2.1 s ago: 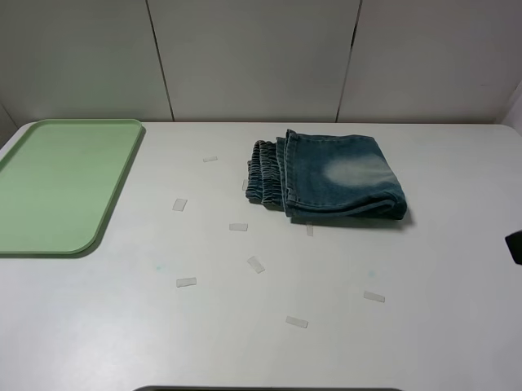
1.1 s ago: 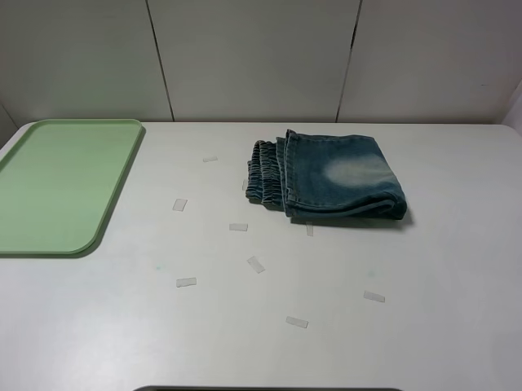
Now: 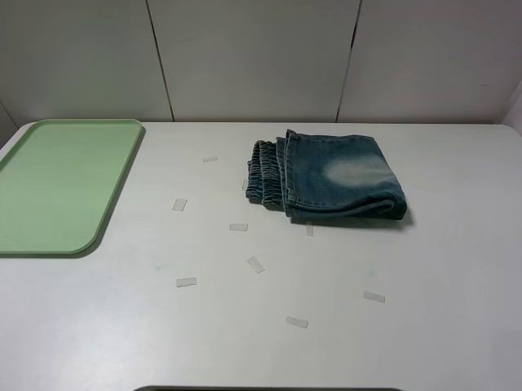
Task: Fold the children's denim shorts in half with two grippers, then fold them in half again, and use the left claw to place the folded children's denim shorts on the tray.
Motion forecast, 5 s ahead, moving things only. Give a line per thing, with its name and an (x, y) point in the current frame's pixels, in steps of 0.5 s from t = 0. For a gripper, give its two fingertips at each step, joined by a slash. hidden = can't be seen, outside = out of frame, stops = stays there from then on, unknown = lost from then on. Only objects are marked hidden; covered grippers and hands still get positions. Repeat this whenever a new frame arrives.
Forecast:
left gripper: outside outside outside outside outside outside outside outside outside (7, 149)/(85, 143) (120, 137)/(183, 136)

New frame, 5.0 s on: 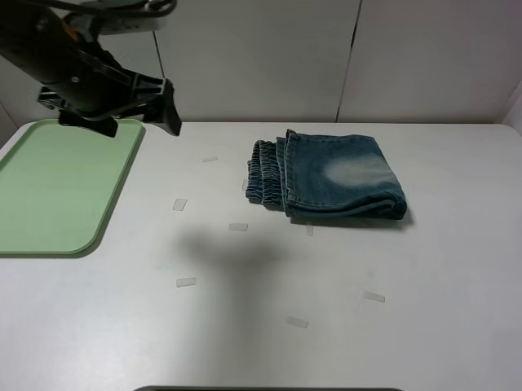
left gripper: (113, 136)/(177, 134) (201, 152)/(257, 154) (225, 155)/(279, 160) (224, 156)/(279, 161) (225, 158)/(279, 163) (230, 163)/(283, 166) (240, 166)/(288, 169) (250, 173)/(292, 173) (265, 179)/(291, 177) (278, 178)/(286, 176) (267, 175)/(276, 173)

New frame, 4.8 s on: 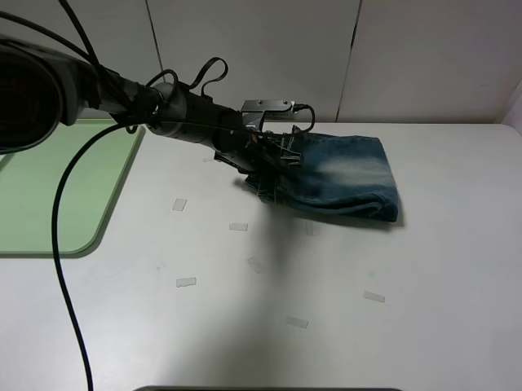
folded blue denim shorts: (327, 176) (308, 178) (258, 181) (193, 172) (124, 160) (94, 162) (76, 163) (63, 161) (58, 161) stops
left gripper: (278, 178)/(286, 176) (251, 171)/(260, 170) (203, 160)/(211, 160) (141, 143)/(149, 143) (71, 135)/(79, 135) (41, 147)/(49, 146) (26, 156)/(34, 155) (17, 160)/(25, 159) (9, 158)/(23, 157) (0, 156)/(37, 152) (0, 147)/(43, 150)

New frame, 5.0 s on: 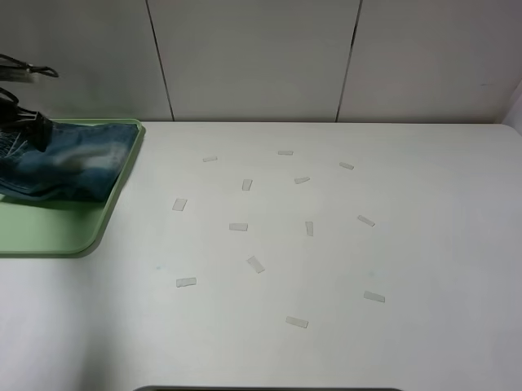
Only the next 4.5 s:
left gripper: (0, 147)/(43, 150) (0, 115)/(44, 113) (0, 55)/(21, 54) (0, 12)/(5, 11) outside outside outside outside outside outside

